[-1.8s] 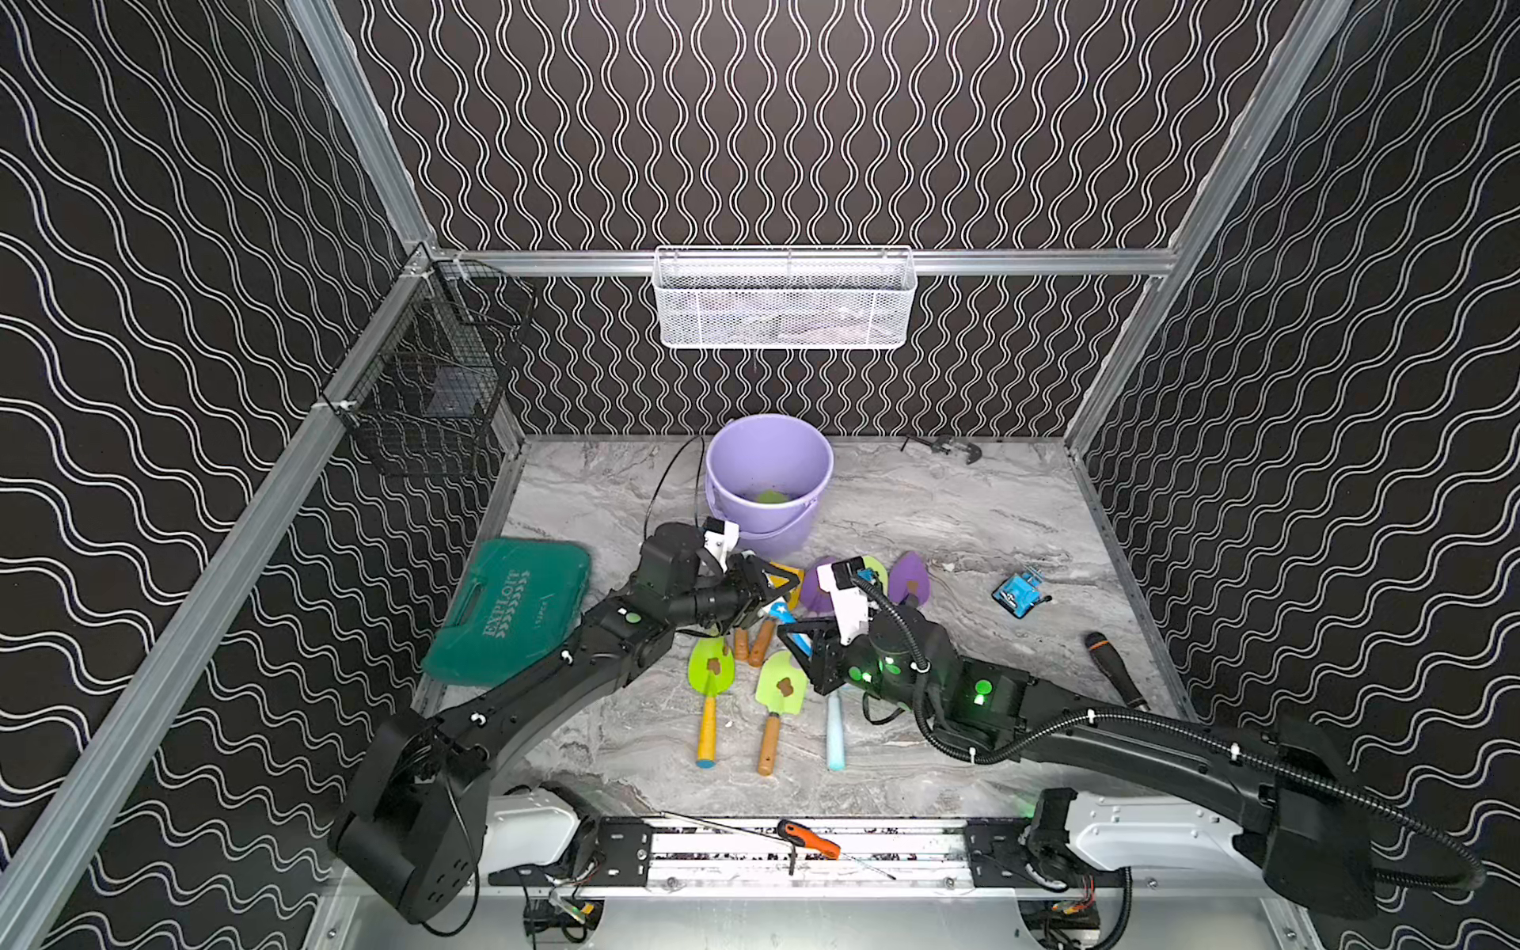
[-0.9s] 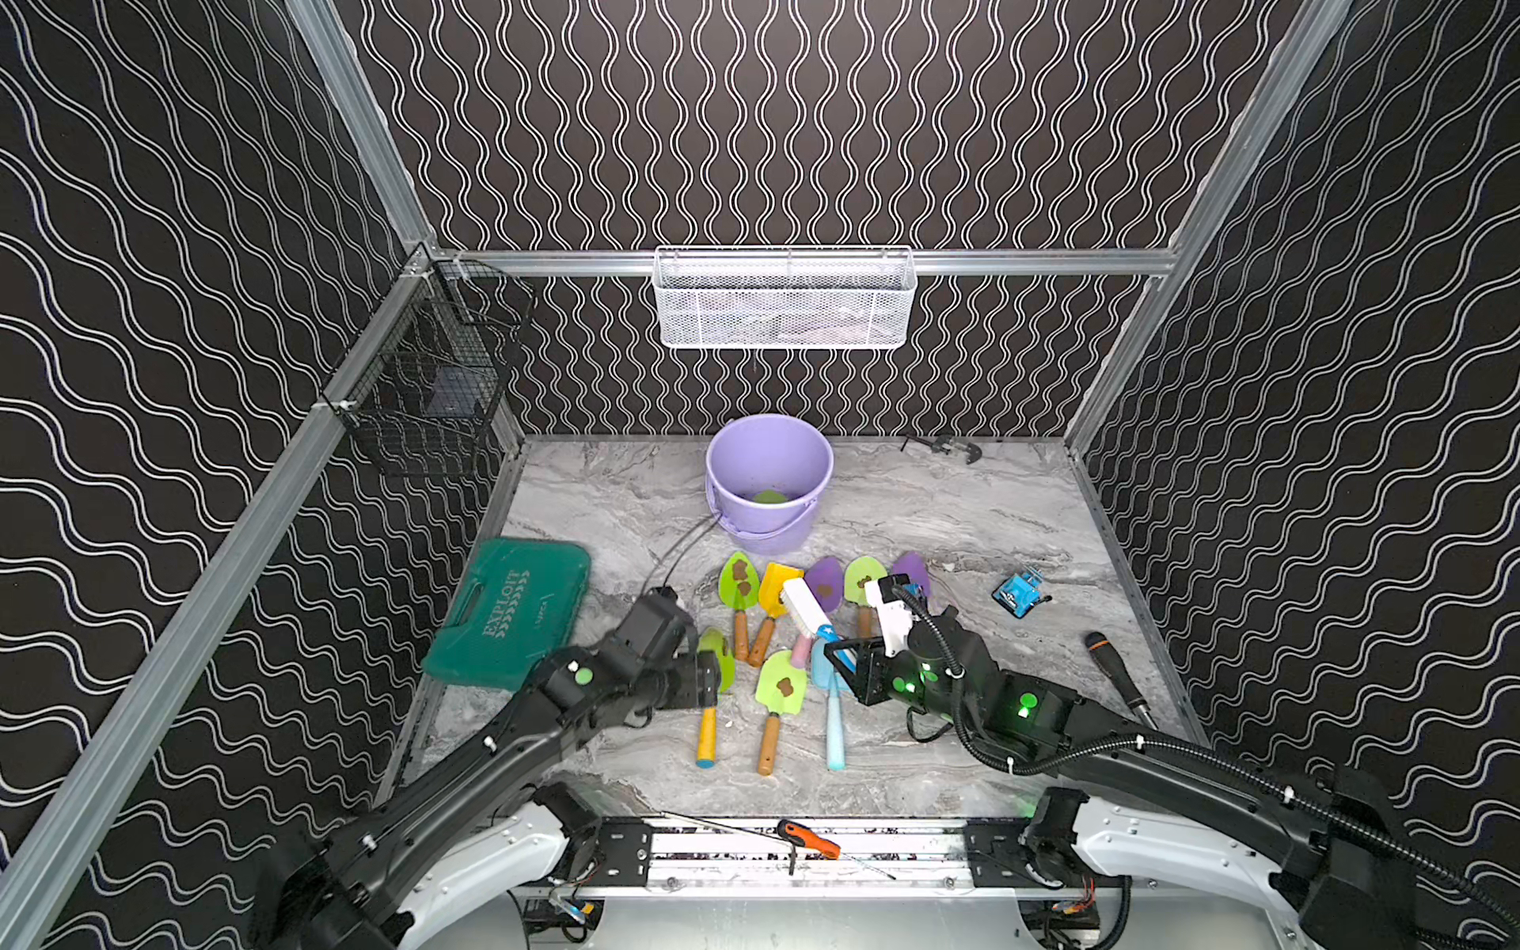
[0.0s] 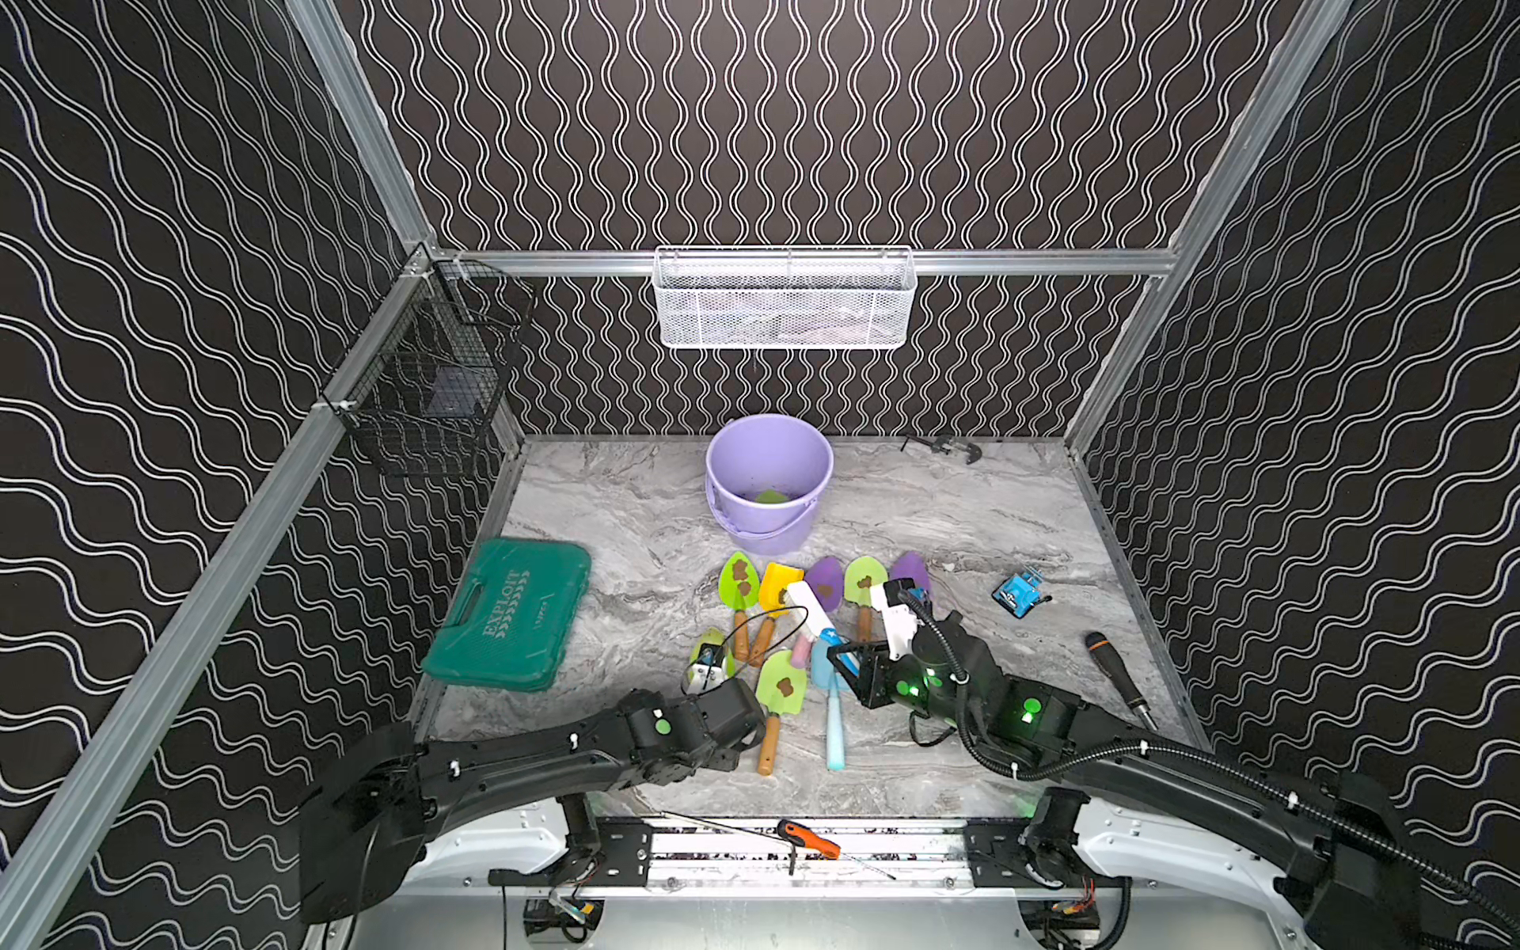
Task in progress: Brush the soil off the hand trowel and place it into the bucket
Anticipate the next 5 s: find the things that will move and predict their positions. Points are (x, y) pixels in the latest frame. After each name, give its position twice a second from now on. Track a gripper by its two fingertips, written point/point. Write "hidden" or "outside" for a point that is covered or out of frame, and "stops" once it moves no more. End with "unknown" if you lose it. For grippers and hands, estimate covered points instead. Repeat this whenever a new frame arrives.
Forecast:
blue brush with white head: (824, 629) (826, 634) (826, 634) (826, 634) (819, 625) (771, 666) (759, 647) (755, 632) (748, 631) (749, 646) (777, 601)
green trowel with yellow handle: (708, 698) (708, 698) (708, 693) (708, 686) (729, 648) hidden hidden hidden hidden hidden hidden
robot's left gripper: (694, 727)/(733, 734) (688, 736)/(720, 742) (694, 731)/(717, 734) (695, 725)/(710, 727) (708, 704)/(724, 707) (697, 698)/(712, 703) (682, 692)/(697, 697) stops
robot's right gripper: (829, 652)/(839, 651) (832, 655)/(841, 654) (831, 657)/(841, 655) (830, 655)/(840, 653) (823, 647)/(833, 645) (766, 683)/(776, 677) (762, 664)/(773, 658) (749, 678)/(760, 672) (747, 646)/(758, 640) (743, 673)/(753, 667) (777, 614)/(788, 611)

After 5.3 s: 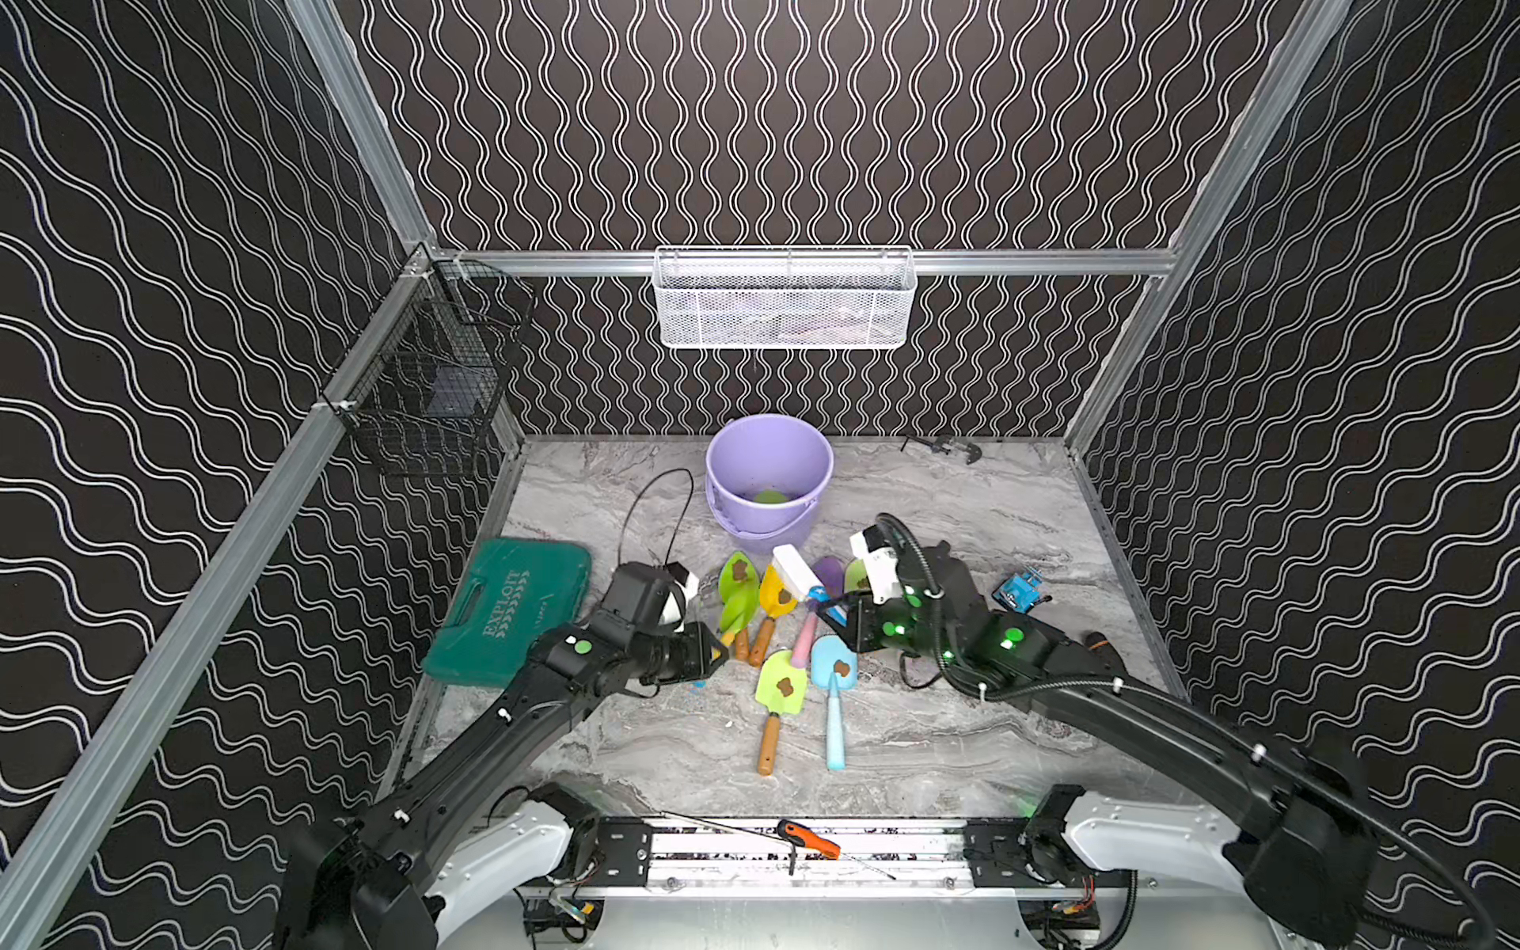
blue brush with white head: (812, 591) (838, 577) (815, 582) (805, 589) (800, 617) (829, 596) (839, 596) (842, 599) stops
green trowel with yellow handle: (727, 629) (736, 596) (736, 596) (736, 596) (727, 579) (705, 508) (717, 470) hidden hidden (769, 499) (769, 499)
robot's left gripper: (715, 656)/(728, 654) (728, 618)/(733, 611) (727, 617)/(730, 609) (727, 616)/(730, 608) (722, 601)/(726, 593) (694, 539)/(707, 537) (714, 498)/(728, 497) (729, 486)/(742, 487) (716, 476)/(743, 479) (691, 591)/(723, 592) (717, 634)/(749, 640)
robot's right gripper: (819, 608)/(828, 607) (843, 599)/(850, 600) (821, 601)/(827, 602) (811, 611)/(817, 612) (804, 635)/(810, 636) (832, 614)/(840, 615) (839, 614)/(848, 615) (846, 617)/(855, 618) stops

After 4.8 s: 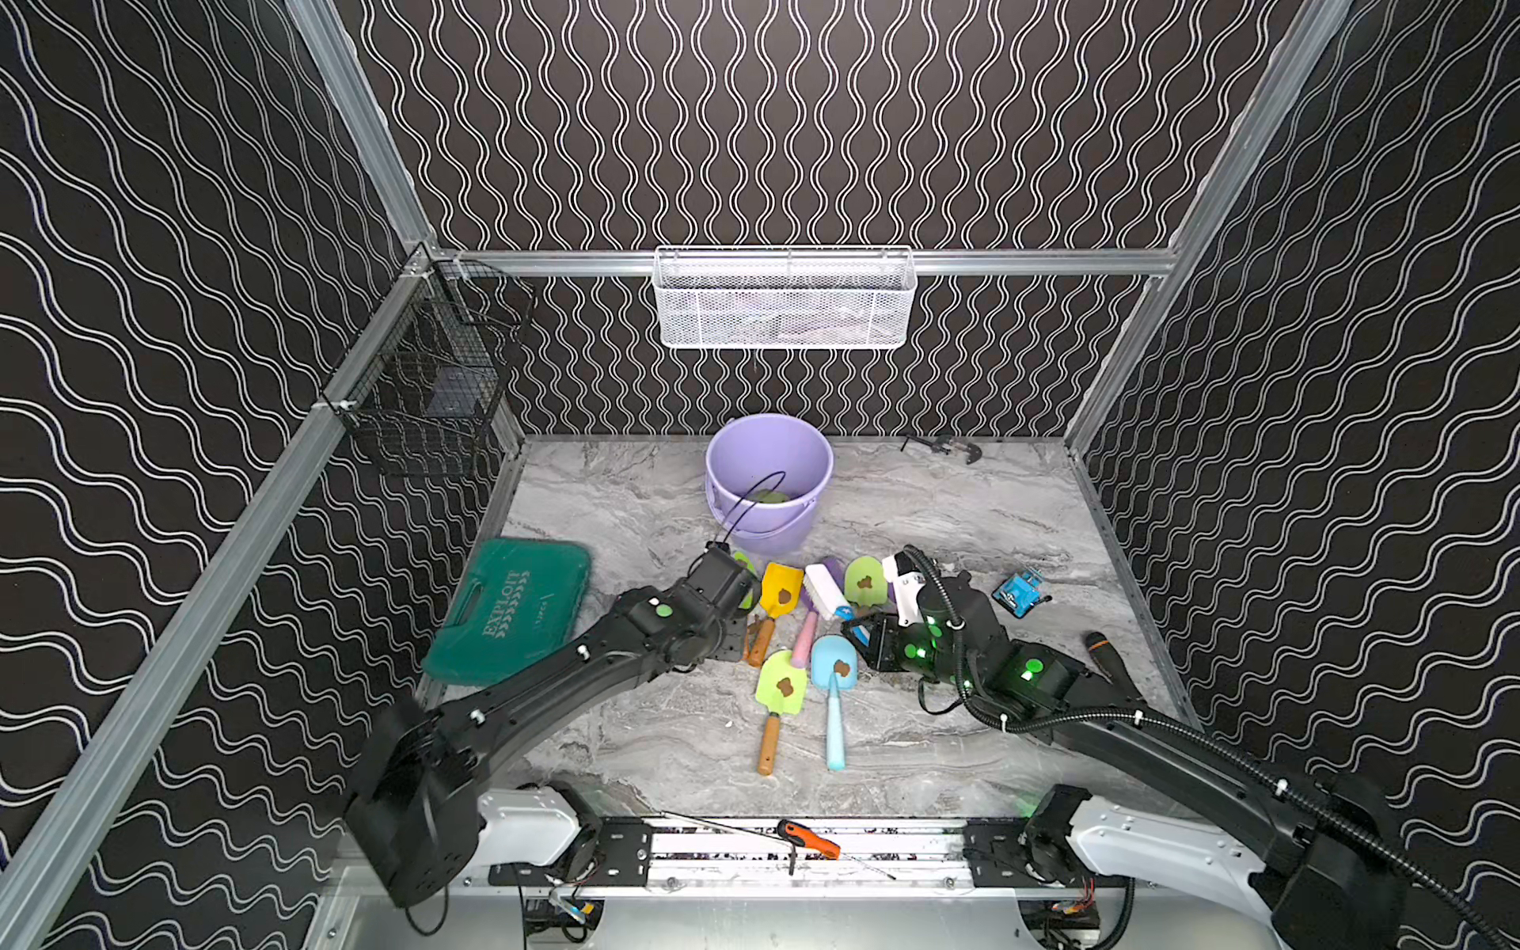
blue brush with white head: (841, 610) (843, 613) (847, 617) (848, 617) (833, 619) (808, 621) (772, 639) (769, 626) (755, 644) (761, 615) (810, 600)
green trowel with wooden handle: (739, 603) (739, 603) (739, 603) (739, 602) (736, 603) (731, 607) hidden hidden hidden (720, 658) (731, 633)
robot's left gripper: (704, 627)/(738, 632) (723, 637)/(753, 643) (729, 640)/(752, 644) (730, 638)/(750, 642) (727, 631)/(737, 632) (714, 633)/(726, 636) (697, 660)/(710, 664) (689, 674)/(701, 679) (678, 682)/(691, 686) (682, 686)/(695, 690) (726, 690)/(738, 690)
robot's right gripper: (843, 628)/(853, 628) (846, 628)/(855, 629) (848, 633)/(857, 633) (850, 633)/(859, 634) (848, 632)/(857, 632) (837, 628)/(846, 627) (777, 669)/(787, 663) (771, 642)/(783, 637) (765, 668)/(776, 662) (765, 638)/(775, 633) (817, 619)/(826, 618)

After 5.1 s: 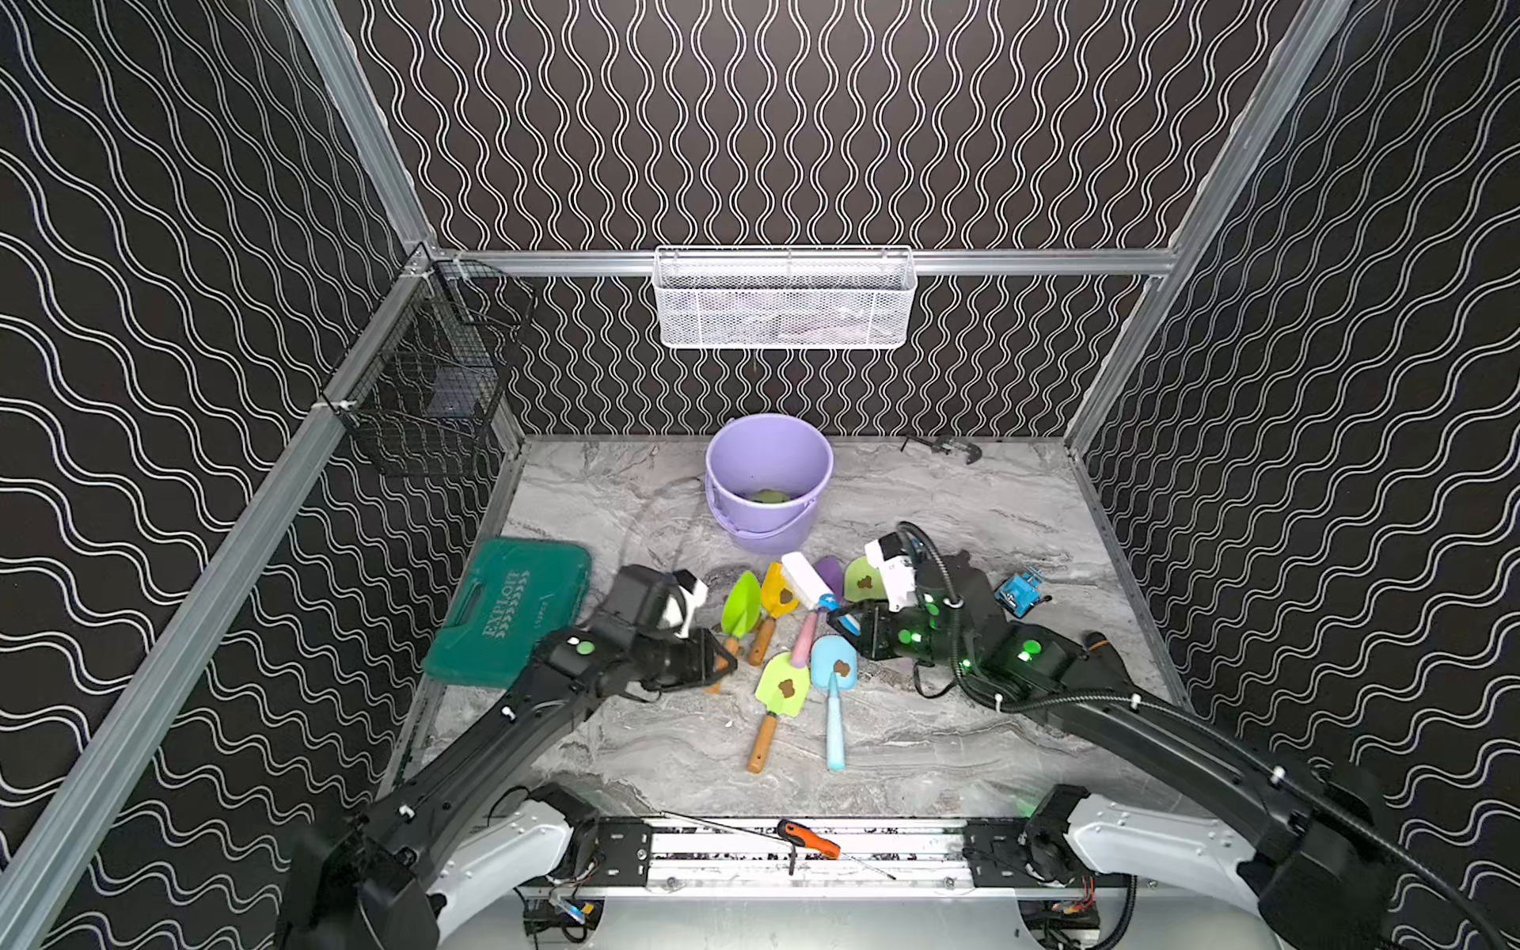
blue brush with white head: (822, 598) (813, 592) (801, 587) (793, 603) (796, 597) (789, 585) (784, 581) (804, 558) (837, 564) (859, 579) (867, 582)
green trowel with wooden handle: (734, 627) (733, 611) (732, 598) (732, 596) (730, 588) (722, 594) (720, 602) (716, 590) (723, 551) (741, 495) hidden
robot's left gripper: (726, 668)/(737, 666) (727, 625)/(730, 618) (729, 628)/(731, 621) (730, 623)/(731, 616) (729, 620)/(730, 614) (712, 626)/(718, 622) (715, 637)/(720, 633) (718, 632)/(723, 629) (691, 598)/(702, 596) (720, 525)/(732, 527) (737, 501)/(750, 504)
robot's right gripper: (828, 619)/(837, 618) (836, 616)/(841, 617) (809, 605)/(813, 606) (799, 625)/(803, 627) (804, 613)/(808, 614) (807, 598)/(811, 599) (794, 603)/(800, 603) (805, 571)/(811, 573) (844, 594)/(851, 595) (861, 597)/(869, 598) (871, 603)/(879, 604)

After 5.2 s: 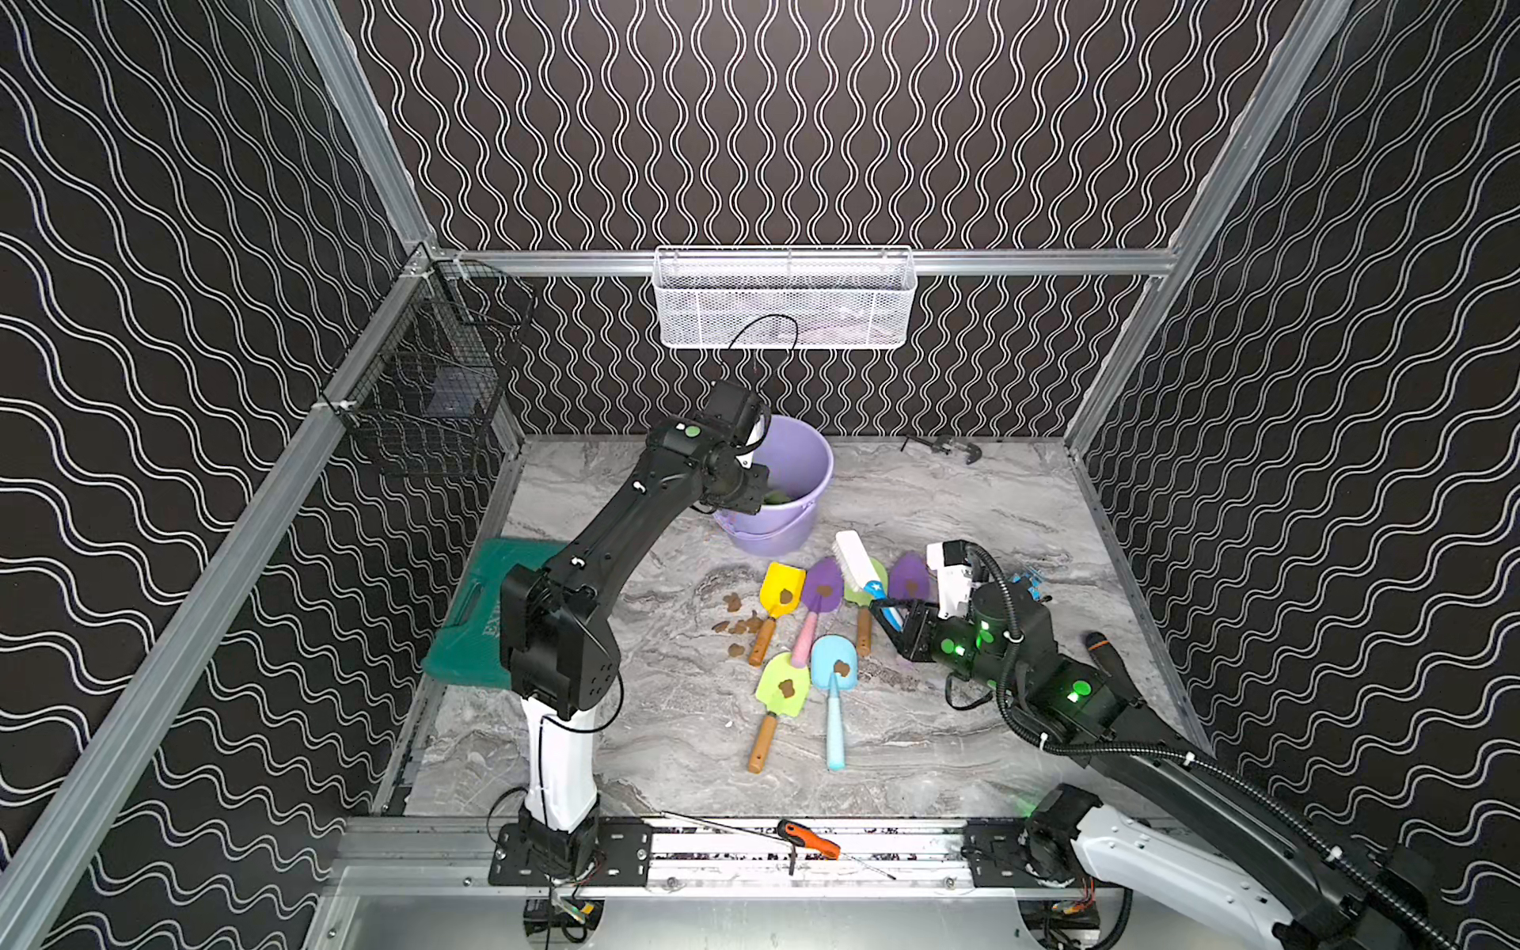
blue brush with white head: (869, 584) (869, 587) (860, 615) (862, 624) (865, 634) (866, 641) (857, 647) (819, 675) (781, 703) (784, 672) (758, 679)
pale green trowel with wooden handle: (774, 708) (774, 708) (774, 708) (774, 708) (774, 708) (775, 708) (774, 706) (758, 696) (743, 686) (729, 679) (722, 677)
robot's left gripper: (733, 494)/(756, 499) (705, 514)/(731, 517) (721, 683)/(751, 696) (748, 734)/(781, 754) (745, 747)/(773, 763) (749, 741)/(771, 753) (750, 740)/(762, 746) (727, 736)/(740, 743) (704, 721)/(717, 726) (690, 714)/(703, 720) (684, 712)/(698, 718)
robot's right gripper: (872, 605)/(880, 606) (871, 609)/(879, 610) (864, 636)/(872, 637) (863, 654)/(872, 655) (869, 661)/(878, 662) (867, 661)/(876, 662) (864, 659)/(874, 660) (834, 676)/(842, 674) (791, 724)/(799, 718) (793, 696)/(803, 691) (768, 696)/(776, 691)

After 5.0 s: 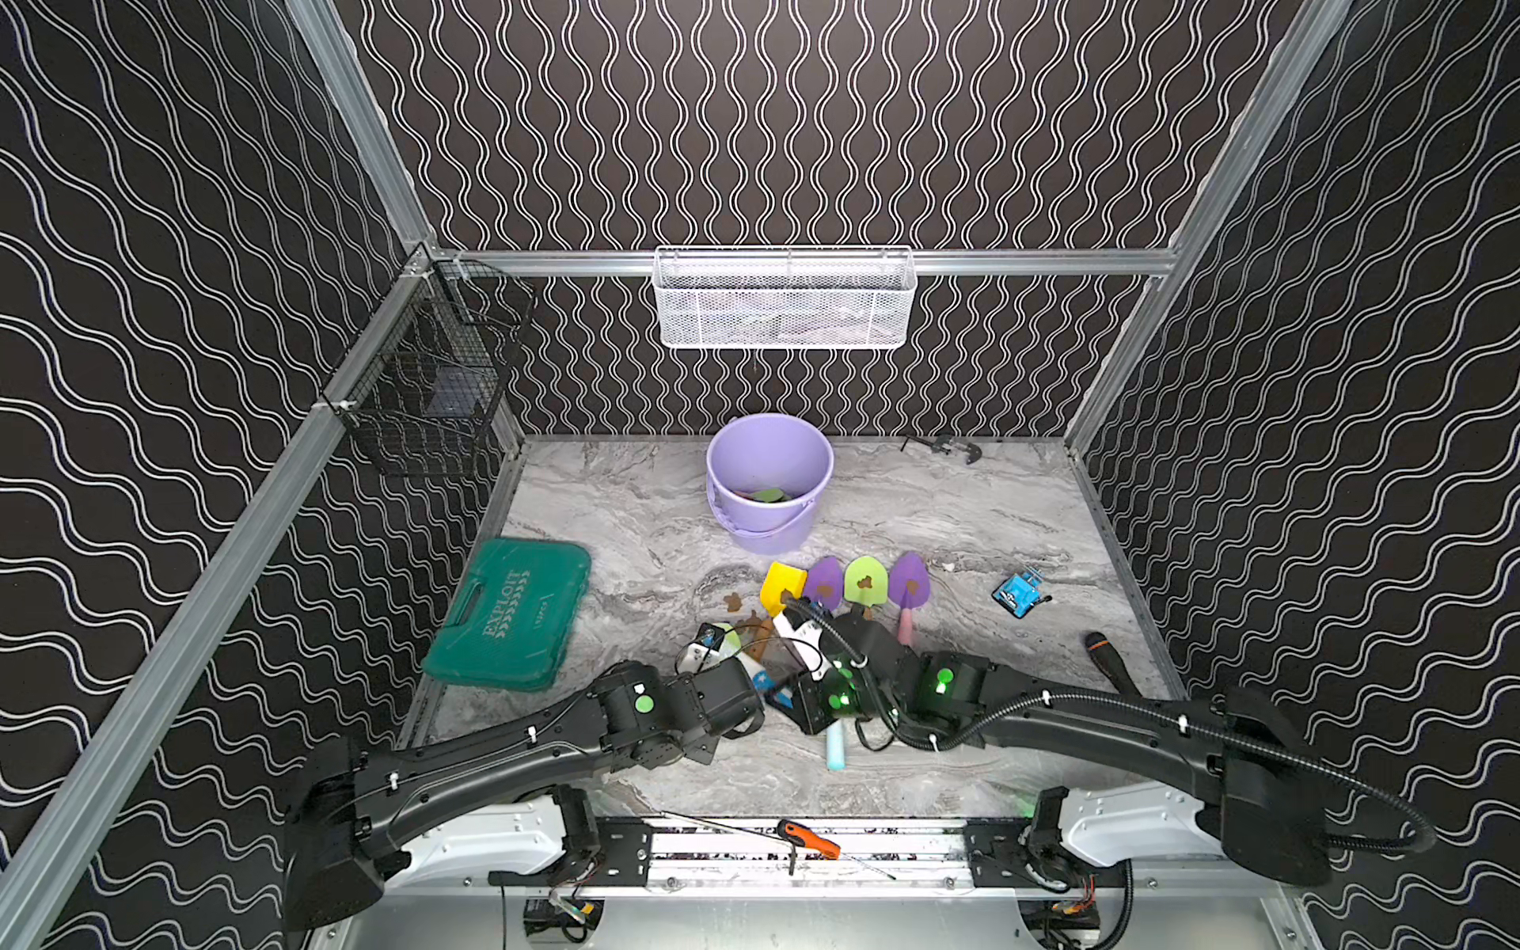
blue brush with white head: (758, 679) (750, 642) (744, 632) (758, 593) (810, 598) (815, 594) (793, 594) (781, 594) (779, 613) (771, 605) (777, 598)
pale green trowel with wooden handle: (722, 677) (712, 675) hidden hidden (711, 617) (713, 594) (715, 594) (715, 591) (715, 594) (701, 621) (684, 625)
robot's left gripper: (684, 712)/(698, 718) (681, 712)/(694, 717) (682, 708)/(696, 712) (683, 701)/(697, 704) (708, 636)/(716, 632) (712, 619)/(714, 611) (714, 616)/(715, 608) (714, 614)/(714, 606) (714, 619)/(715, 611) (698, 651)/(704, 645) (681, 650)/(689, 644)
robot's right gripper: (768, 696)/(776, 691) (761, 645)/(770, 641) (753, 668)/(761, 664) (760, 606)/(768, 604) (825, 617)/(831, 616) (821, 617)/(824, 617) (804, 615)/(805, 617) (787, 615)/(788, 617) (786, 631)/(789, 633) (778, 622)/(782, 625) (787, 614)/(790, 617)

